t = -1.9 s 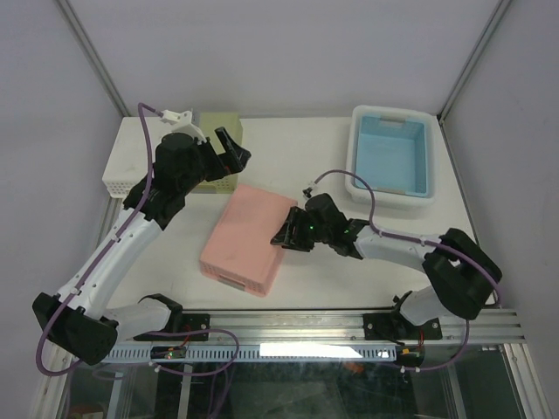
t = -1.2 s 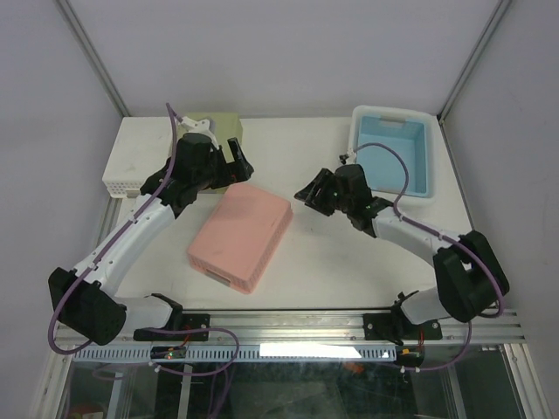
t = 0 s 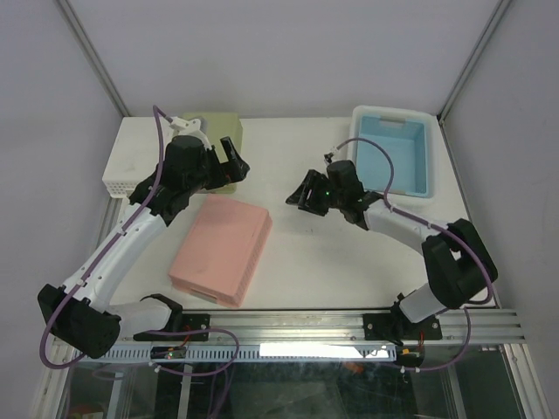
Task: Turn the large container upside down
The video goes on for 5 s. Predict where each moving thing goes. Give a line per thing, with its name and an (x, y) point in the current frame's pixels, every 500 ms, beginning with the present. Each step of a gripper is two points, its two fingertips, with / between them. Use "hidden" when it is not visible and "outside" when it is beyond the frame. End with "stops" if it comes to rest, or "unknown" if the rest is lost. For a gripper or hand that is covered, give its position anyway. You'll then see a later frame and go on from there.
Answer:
pink basket: (221, 250) (204, 247) (197, 245) (179, 245) (166, 244) (160, 244) (147, 244) (134, 244) (125, 244) (119, 244) (119, 244)
robot's right gripper: (286, 202)/(297, 207) (252, 248)/(263, 252) (239, 234)/(250, 237) (212, 234)/(223, 237) (213, 244)/(223, 248) (184, 249)/(186, 250) (183, 241)/(185, 242) (166, 238)/(168, 240) (158, 243)/(160, 244) (198, 242)/(202, 244) (304, 172)/(317, 176)

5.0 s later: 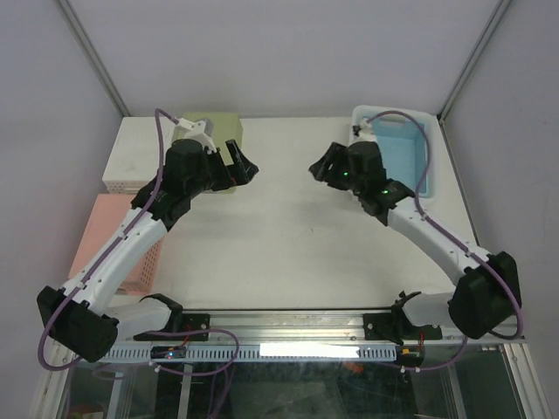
blue basket: (392, 157) (392, 157) (393, 157) (393, 153) (377, 129) (325, 140) (277, 207) (288, 222) (294, 228) (283, 242) (274, 246)
robot's left gripper: (230, 174)/(257, 168) (253, 207)/(280, 206) (253, 210)/(279, 208) (253, 210)/(279, 208) (253, 202)/(280, 200) (211, 174)/(238, 164) (199, 173)/(226, 159) (201, 174)/(229, 160) (206, 174)/(233, 161) (208, 177)/(235, 164) (212, 176)/(238, 165)
robot's right gripper: (310, 169)/(324, 173) (358, 150)/(371, 155) (357, 158)/(367, 161) (365, 158)/(365, 158) (384, 121)/(384, 121) (331, 146)/(331, 146) (289, 205)/(289, 205) (311, 215)/(311, 215) (323, 223)/(323, 223) (325, 242)/(330, 252) (312, 237)/(323, 244)

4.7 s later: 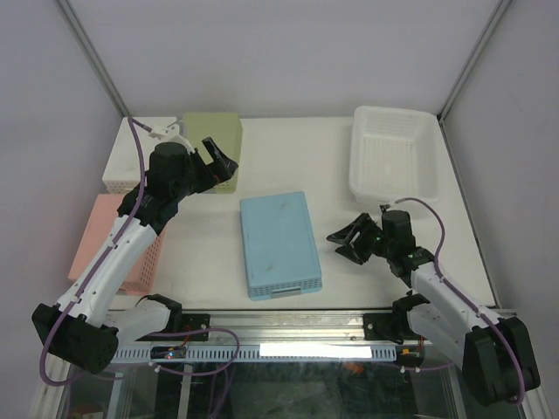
blue basket: (279, 246) (271, 245) (226, 250) (201, 246) (192, 244) stops
white perforated basket: (395, 156) (395, 156) (395, 156) (395, 156) (395, 156) (396, 156) (399, 155) (402, 155) (404, 150) (399, 148) (398, 148)
robot's left gripper: (209, 176)/(236, 164) (212, 176)/(238, 165) (211, 177)/(238, 166) (210, 176)/(237, 166) (210, 176)/(237, 166) (227, 179)/(255, 173) (256, 197)/(285, 195) stops
robot's right gripper: (327, 238)/(335, 249) (295, 244)/(306, 249) (251, 249)/(260, 251) (227, 253)/(233, 259) (217, 240)/(224, 245) (320, 169)/(338, 176) (346, 163)/(359, 166) (355, 165)/(355, 165) (374, 153)/(374, 153) (385, 141)/(385, 141) (381, 123)/(395, 126)

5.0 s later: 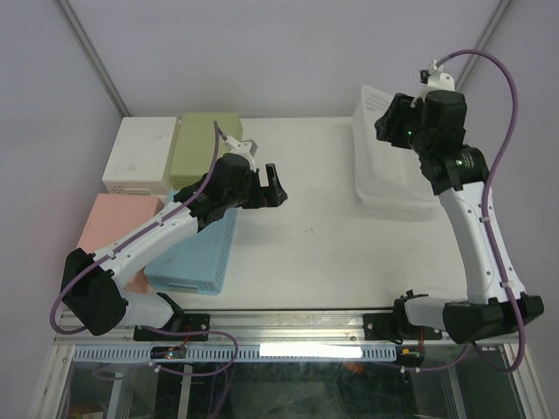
white perforated basket: (398, 148) (394, 141) (383, 124) (326, 109) (280, 152) (278, 151) (282, 148) (282, 151) (281, 156) stops
robot's left gripper: (258, 197)/(286, 195) (258, 197)/(286, 195) (257, 198)/(285, 196) (218, 170)/(249, 162) (194, 173)/(224, 159) (196, 175)/(226, 162) (196, 177)/(226, 164) (198, 178)/(228, 165) (212, 179)/(243, 169) (217, 178)/(247, 169) (217, 178)/(247, 168)
robot's right gripper: (377, 123)/(395, 127) (363, 148)/(373, 149) (380, 129)/(382, 129) (352, 122)/(353, 122) (304, 143)/(304, 144) (306, 143)/(306, 144) (315, 140)/(315, 144) (316, 150)/(327, 165) (337, 144)/(359, 153) (351, 159)/(361, 161) (357, 162)/(364, 163)

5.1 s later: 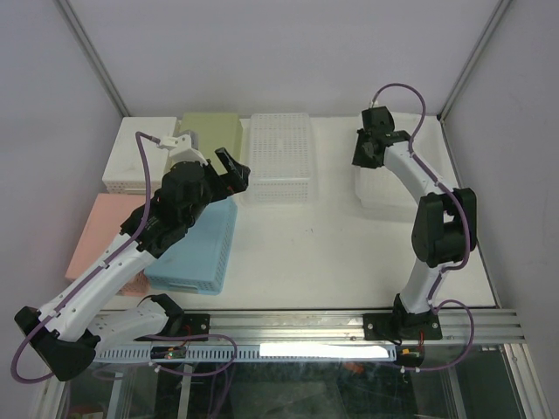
white perforated basket: (399, 161) (399, 161) (399, 161) (400, 161) (401, 161) (401, 159) (396, 156) (378, 156) (365, 169) (320, 210) (284, 240)
white perforated basket: (399, 167) (399, 167) (399, 167) (399, 167) (400, 167) (399, 170) (396, 175) (391, 182) (387, 184) stops
robot's left gripper: (217, 178)/(247, 168) (226, 179)/(255, 170) (249, 183)/(277, 178) (254, 191)/(281, 187) (256, 194)/(283, 190) (261, 199)/(287, 195) (262, 198)/(288, 195) (261, 197)/(288, 194) (251, 182)/(279, 178) (233, 167)/(261, 162) (234, 170)/(262, 164)
robot's right gripper: (357, 163)/(362, 164) (367, 159)/(367, 159) (362, 164)/(378, 167) (357, 172)/(365, 173) (359, 172)/(361, 172) (367, 164)/(368, 164) (381, 153)/(382, 153) (390, 144)/(391, 144) (393, 143)/(393, 143) (376, 168)/(376, 168) (356, 201)/(356, 201)

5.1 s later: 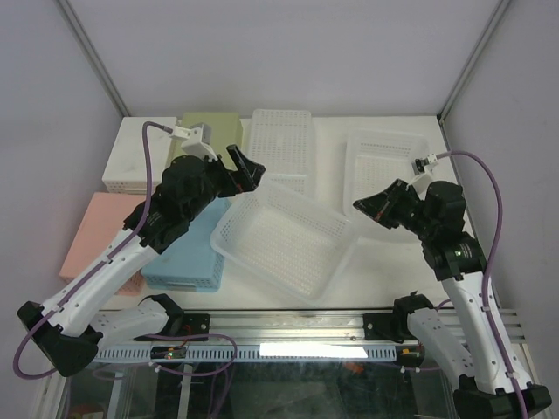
white perforated basket: (387, 184) (387, 184) (387, 184) (392, 165) (387, 148) (366, 139) (375, 152) (371, 163) (367, 169) (375, 166) (381, 163)
robot's left gripper: (234, 172)/(263, 167) (247, 183)/(276, 178) (248, 187)/(277, 183) (248, 187)/(276, 184) (248, 188)/(277, 184) (247, 188)/(276, 184) (248, 188)/(276, 184) (248, 188)/(276, 184) (248, 188)/(277, 184) (249, 189)/(277, 185) (254, 196)/(283, 194)
robot's right gripper: (355, 203)/(355, 203) (352, 199)/(366, 205) (339, 174)/(354, 176) (363, 166)/(366, 166) (385, 128)/(387, 129) (389, 119)/(389, 120) (404, 137)/(402, 144) (409, 149)/(421, 166) (386, 139)/(403, 148) (325, 191)/(329, 191) (365, 185)/(369, 186)

